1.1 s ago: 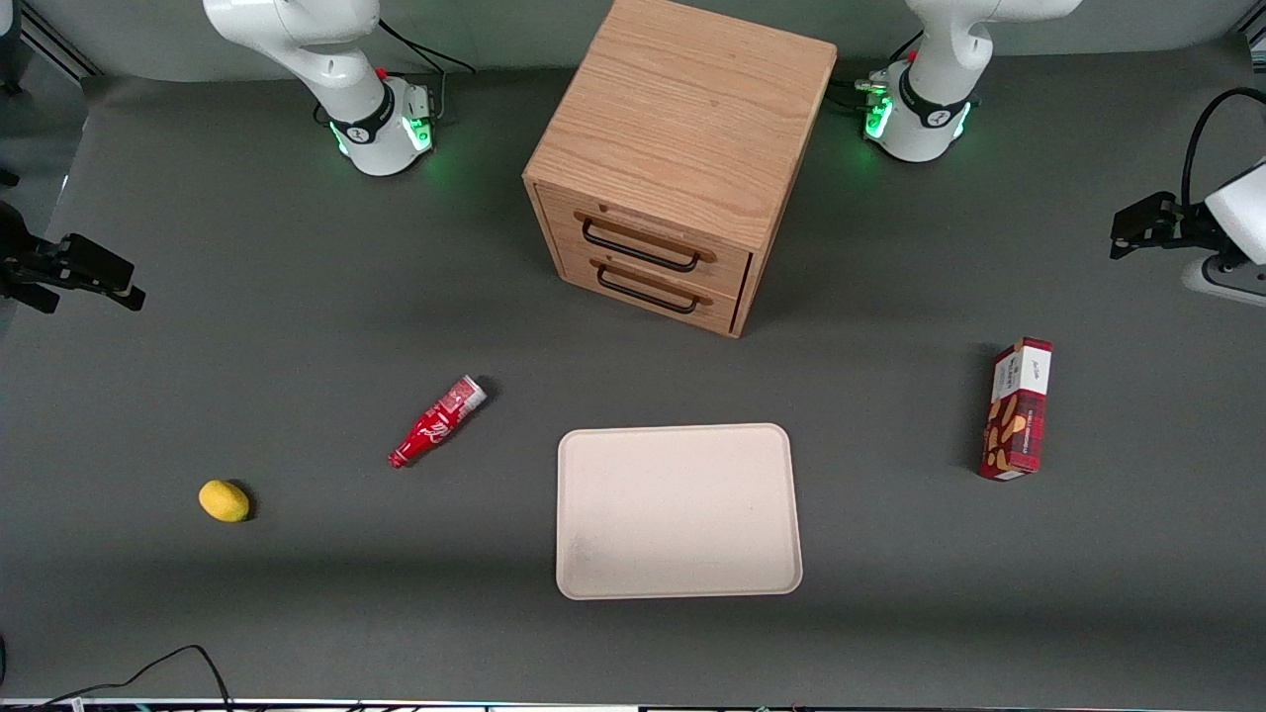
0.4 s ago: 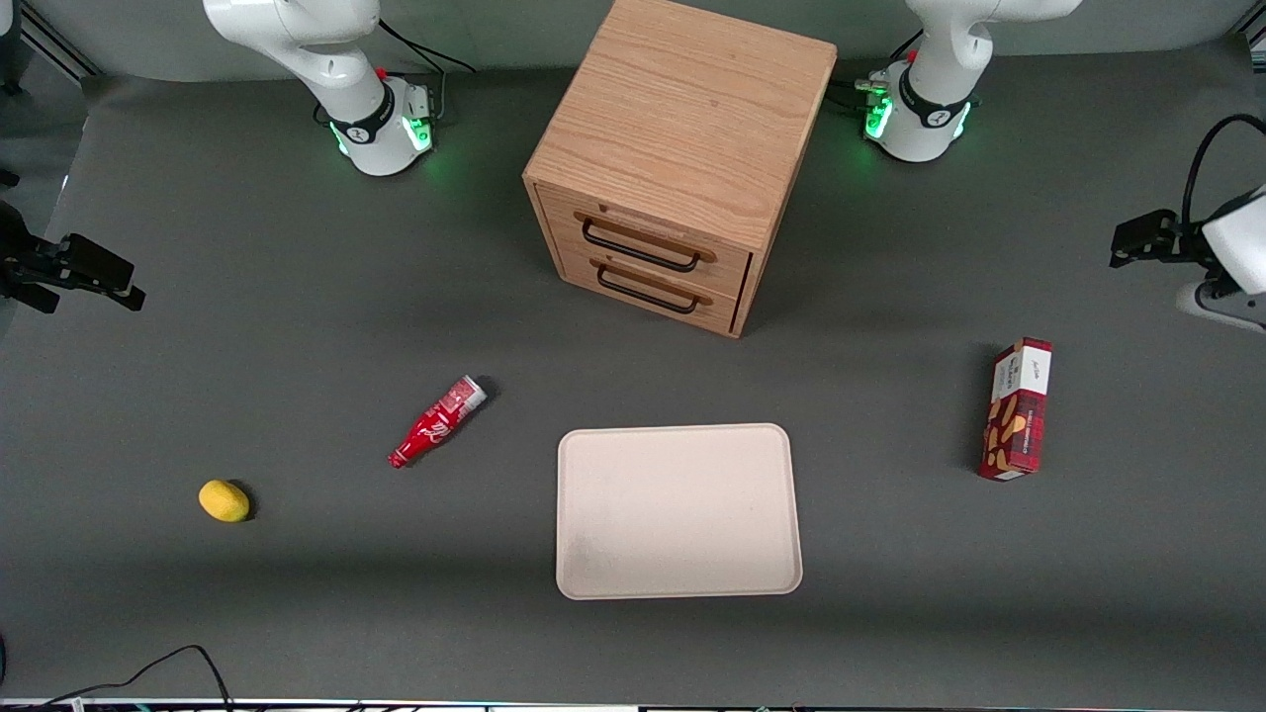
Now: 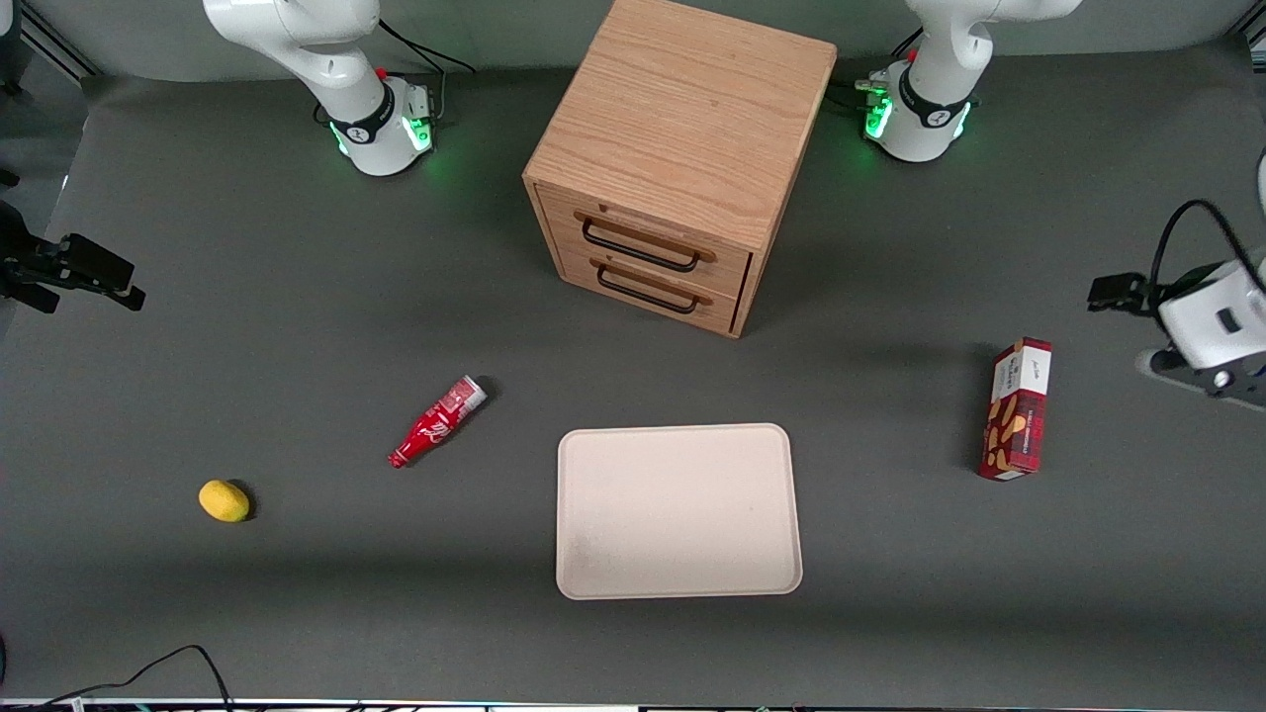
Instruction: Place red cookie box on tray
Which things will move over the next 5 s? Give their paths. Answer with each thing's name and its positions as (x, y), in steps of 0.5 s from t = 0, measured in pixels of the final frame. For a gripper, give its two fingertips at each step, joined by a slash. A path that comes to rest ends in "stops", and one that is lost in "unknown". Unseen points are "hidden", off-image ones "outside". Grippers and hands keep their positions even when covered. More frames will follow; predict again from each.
red cookie box: (1017, 409) (1017, 409) (1017, 409) (1017, 409) (1017, 409) (1039, 389) (1068, 364) (1038, 371) (914, 431) (791, 490) (770, 506)
gripper: (1096, 303)/(1173, 325) (1048, 346)/(1113, 371) (1024, 371)/(1082, 395) (1001, 391)/(1055, 413) (1012, 402)/(1032, 410) (1014, 403)/(1031, 411) (1048, 372)/(1067, 381) (1078, 338)/(1100, 349) (897, 399)/(918, 405) (784, 482)/(803, 486) (760, 501)/(778, 504)

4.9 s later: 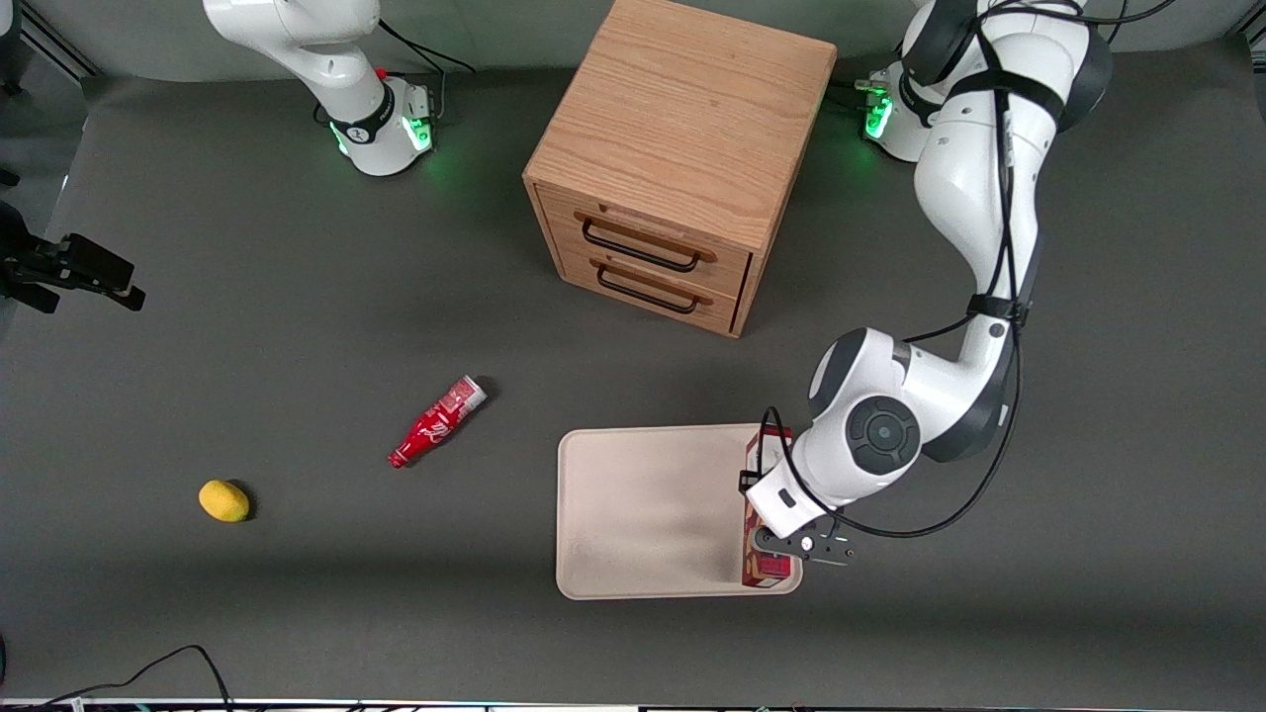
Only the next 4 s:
gripper: (759, 500)/(778, 503) (765, 499)/(783, 501) (754, 497)/(792, 501) (747, 492)/(805, 497) (777, 454)/(843, 458) (891, 408)/(965, 421) (1039, 330)/(1120, 345) (1116, 293)/(1202, 311) (1086, 283)/(1171, 296)

